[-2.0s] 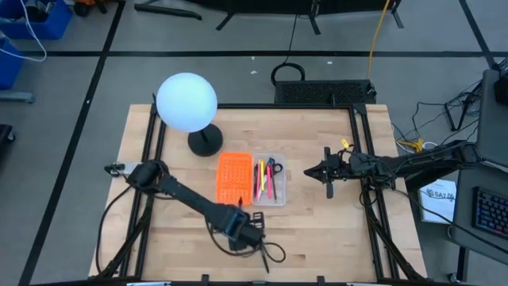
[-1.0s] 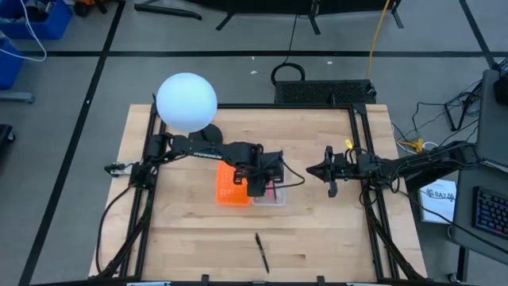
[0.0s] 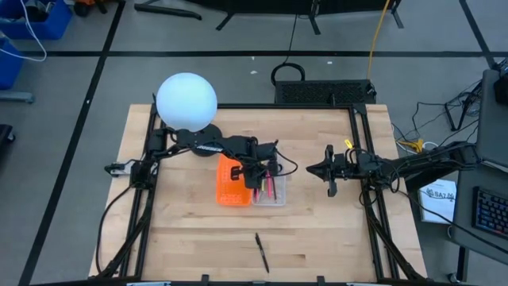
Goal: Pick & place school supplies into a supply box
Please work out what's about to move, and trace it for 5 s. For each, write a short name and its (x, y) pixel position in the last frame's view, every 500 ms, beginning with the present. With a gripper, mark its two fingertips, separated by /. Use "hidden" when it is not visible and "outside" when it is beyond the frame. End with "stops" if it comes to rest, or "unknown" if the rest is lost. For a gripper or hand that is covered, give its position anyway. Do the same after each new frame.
robot's left gripper: (261, 180)/(258, 180) (258, 180)/(252, 180) (234, 184)/(234, 184) (219, 171)/(219, 171) (206, 175)/(206, 175) (207, 171)/(207, 173) stops
robot's right gripper: (306, 169)/(306, 169) (306, 169)/(306, 169) (306, 169)/(306, 169) (307, 169)/(307, 169) (306, 168)/(306, 168) (299, 158)/(299, 158) (278, 208)/(278, 208) (261, 243)/(263, 242) (261, 255)/(269, 250) (263, 251)/(270, 247) (282, 241)/(285, 238)

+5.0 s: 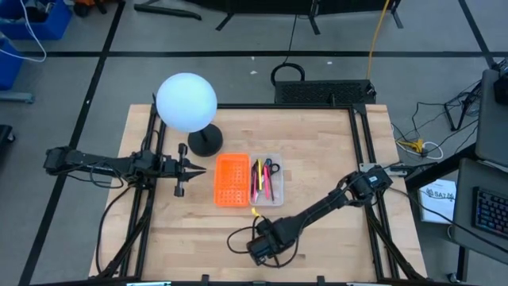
black pen: (263, 251) (264, 247) (263, 208) (262, 177) (269, 175) (275, 174) hidden hidden hidden (278, 175) (278, 175)
robot's right gripper: (282, 241)/(285, 238) (271, 243)/(272, 242) (256, 200)/(256, 199) (262, 175)/(263, 175) (269, 177)/(270, 177) (266, 176)/(270, 175) (261, 174)/(263, 170) (253, 195)/(253, 194) (284, 194)/(284, 194) (309, 185)/(309, 185) (311, 168)/(311, 168)

